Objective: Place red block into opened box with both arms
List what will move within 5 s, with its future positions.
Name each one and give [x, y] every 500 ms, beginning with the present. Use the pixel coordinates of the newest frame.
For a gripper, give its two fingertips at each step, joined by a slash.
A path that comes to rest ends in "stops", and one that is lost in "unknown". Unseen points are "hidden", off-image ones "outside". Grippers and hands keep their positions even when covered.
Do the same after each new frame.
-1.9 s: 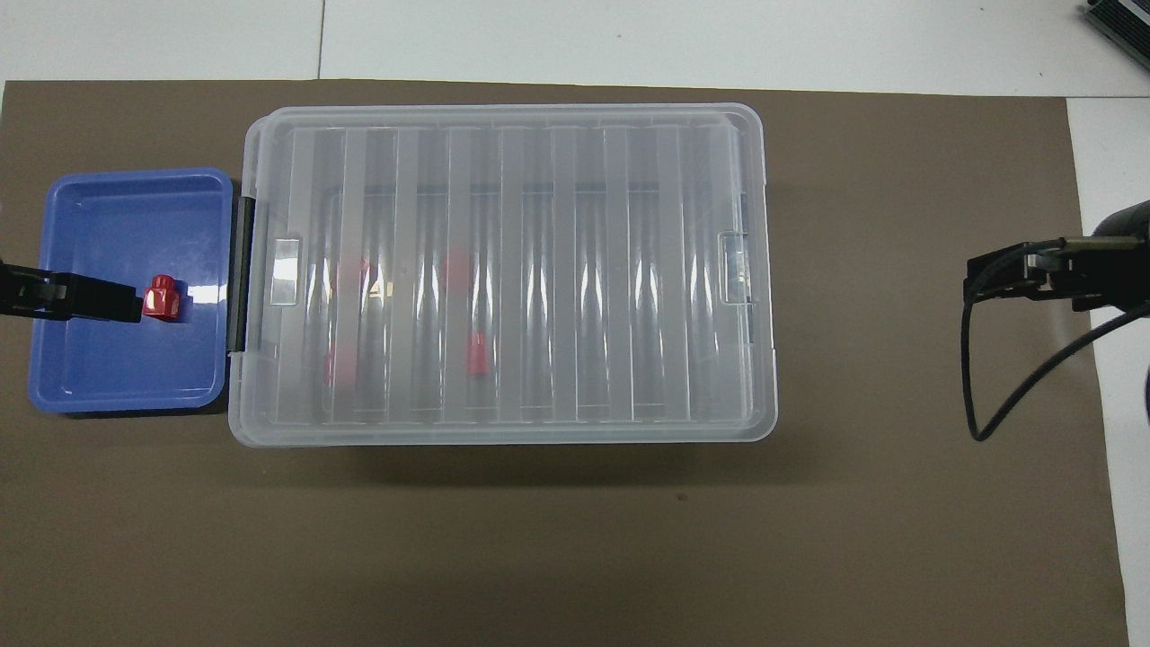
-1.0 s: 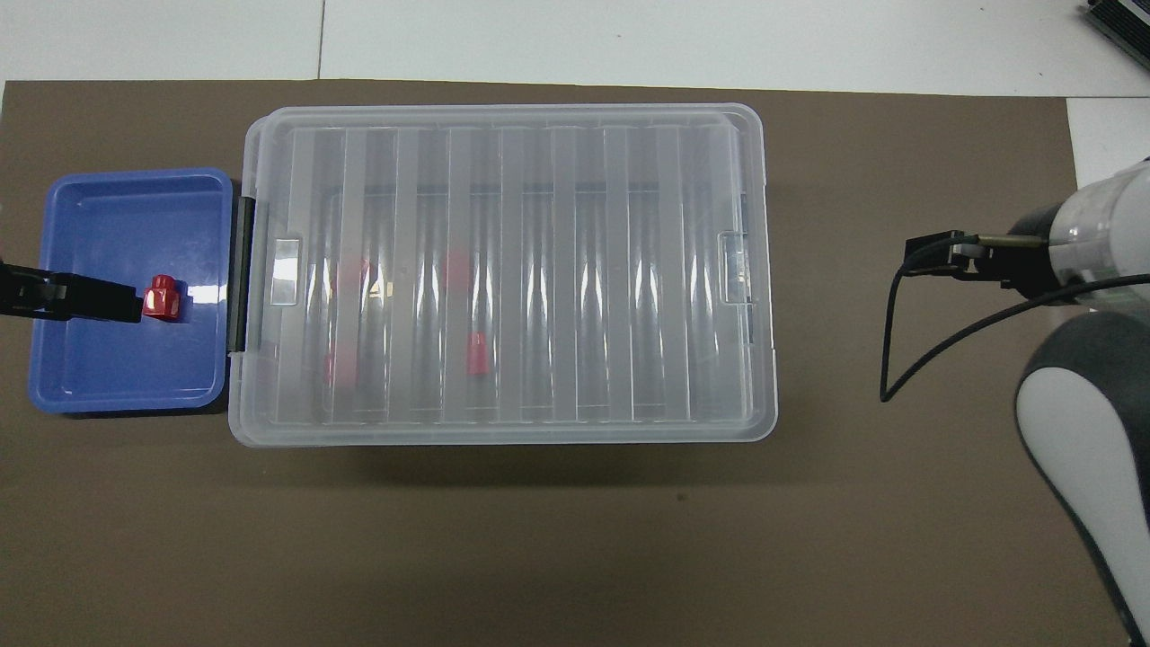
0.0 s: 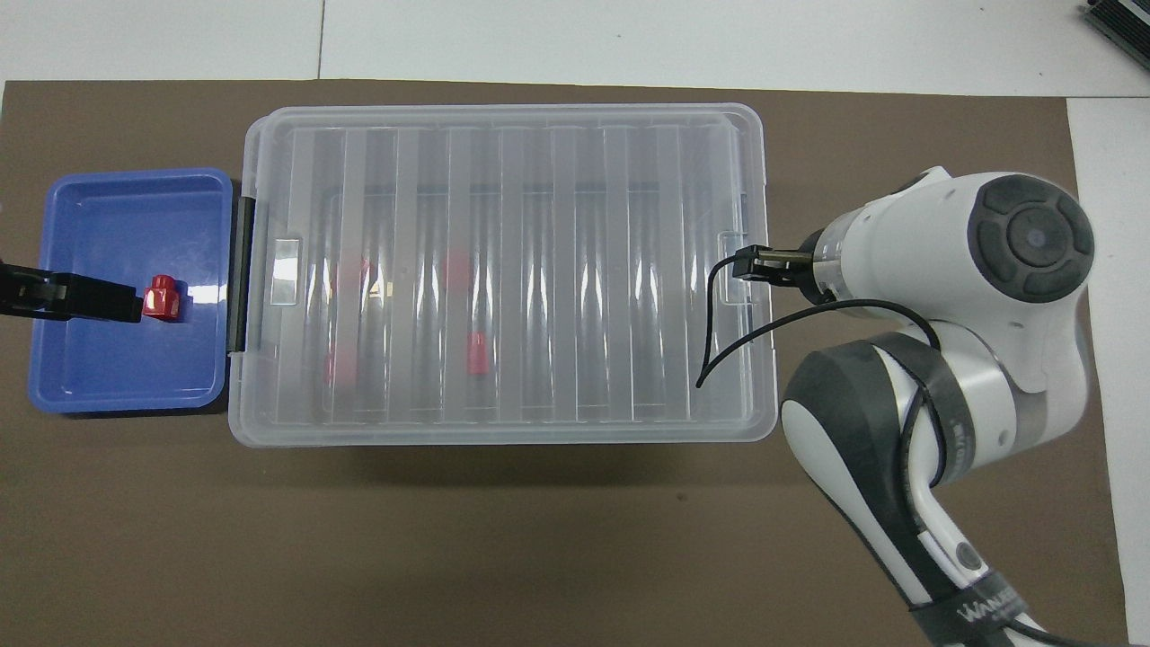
clear ribbed plastic lid: [505, 273] [510, 273] [541, 273] [619, 271] [685, 272] [704, 273] stops
robot's left gripper: [128, 307]/[25, 299] [128, 307]/[25, 299] [128, 307]/[25, 299] [128, 307]/[25, 299] [109, 330]/[5, 327] [72, 306]/outside [127, 280]/[47, 280] [171, 287]/[103, 290] [181, 294]/[115, 297] [179, 297]/[131, 300] [168, 299]/[144, 300]
robot's right gripper: [816, 281]/[751, 272] [815, 308]/[752, 299] [849, 318]/[784, 314] [937, 308]/[869, 318] [997, 302]/[932, 323] [1010, 300]/[946, 326] [1019, 292]/[946, 322] [1017, 293]/[929, 300] [1057, 264]/[958, 252] [1053, 274]/[953, 263] [1070, 275]/[970, 262]

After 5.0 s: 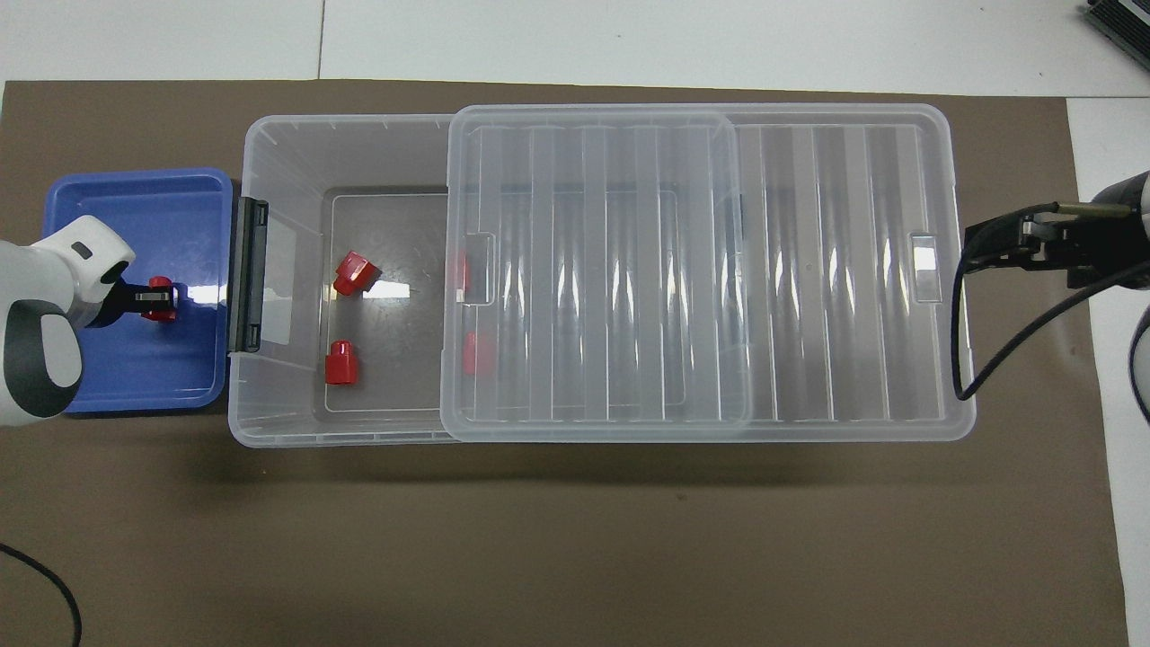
small red block: [160, 300] [95, 290] [150, 266] [320, 272] [378, 308] [394, 318] stops
robot's left gripper: [168, 299]/[144, 300] [93, 290]/[64, 291] [163, 253]/[133, 264] [340, 260]/[313, 270] [387, 306]/[363, 314] [403, 314]/[380, 321] [405, 314]/[382, 320] [409, 318]/[387, 323] [411, 317]/[385, 323] [411, 314]/[360, 327] [354, 303]/[275, 320]
robot's right gripper: [1070, 275]/[970, 262] [1067, 282]/[966, 270] [1072, 285]/[971, 273] [1068, 292]/[969, 280] [1074, 282]/[979, 267] [1054, 273]/[995, 261] [1042, 262]/[1041, 262] [1020, 264]/[1019, 264] [1005, 265]/[1004, 265] [996, 272]/[995, 272] [990, 278]/[989, 278]

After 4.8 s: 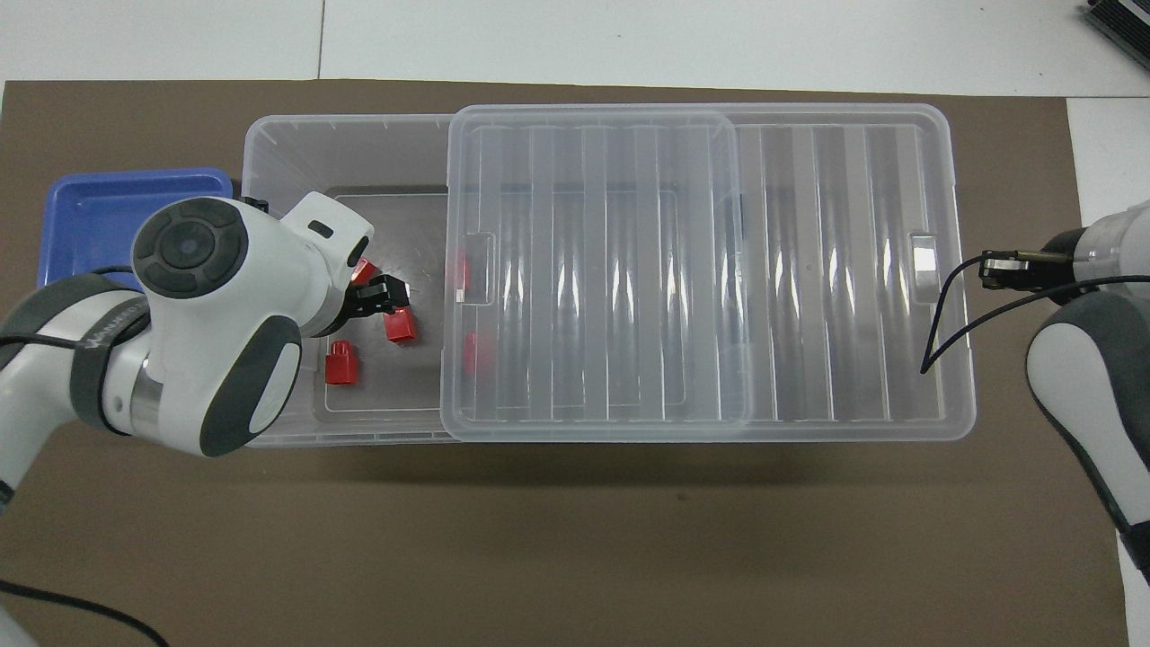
clear ribbed plastic lid: [704, 273] [695, 273] [659, 273] [598, 273] [546, 273] [528, 273] [509, 273] stops
robot's left gripper: [384, 302]/[312, 320] [200, 314]/[103, 323] [94, 325]/outside [100, 322]/outside [127, 302]/[22, 296] [131, 309]/[27, 304] [145, 317]/[42, 310] [133, 306]/[27, 299] stops
robot's right gripper: [991, 278]/[990, 278] [971, 277]/[970, 277] [922, 285]/[921, 285] [863, 297]/[863, 297] [809, 310]/[808, 310] [797, 313]/[796, 313] [777, 319]/[777, 319] [774, 320]/[773, 320] [838, 318]/[838, 318] [981, 332]/[923, 327] [1057, 298]/[960, 289]

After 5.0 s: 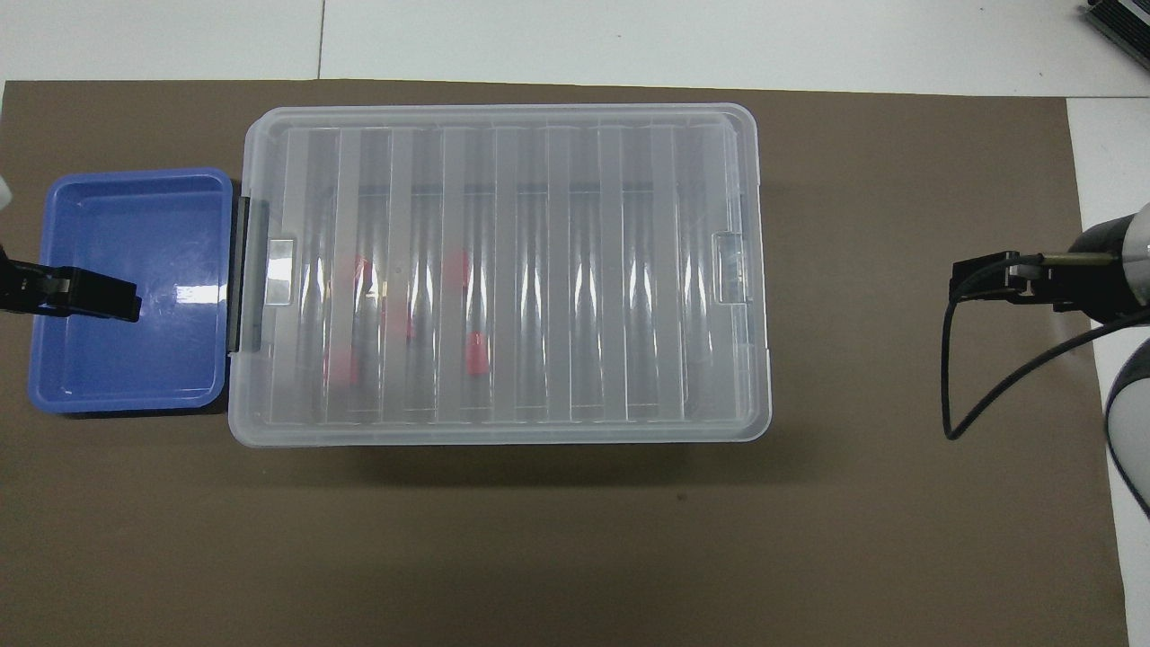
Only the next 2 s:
robot's right gripper: [1057, 298]/[959, 289] [1077, 295]/[976, 286] [1086, 296]/[983, 287] [1076, 299]/[974, 291] [1060, 303]/[962, 294]

